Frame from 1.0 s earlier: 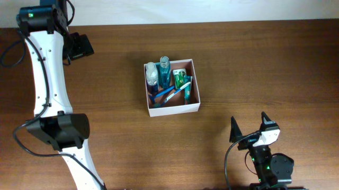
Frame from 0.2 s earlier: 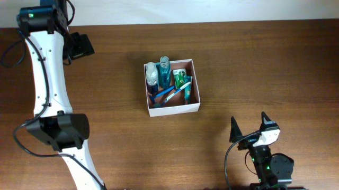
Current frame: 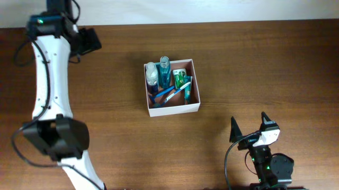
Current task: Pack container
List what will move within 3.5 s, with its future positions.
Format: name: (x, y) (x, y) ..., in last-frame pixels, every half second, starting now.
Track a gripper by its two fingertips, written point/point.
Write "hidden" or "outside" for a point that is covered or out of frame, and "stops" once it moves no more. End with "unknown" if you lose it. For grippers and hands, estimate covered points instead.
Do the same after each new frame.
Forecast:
robot's left gripper: (72, 57)/(97, 46) (92, 71)/(120, 70) (89, 102)/(118, 103) (89, 114)/(118, 115) (87, 121)/(115, 120) stops

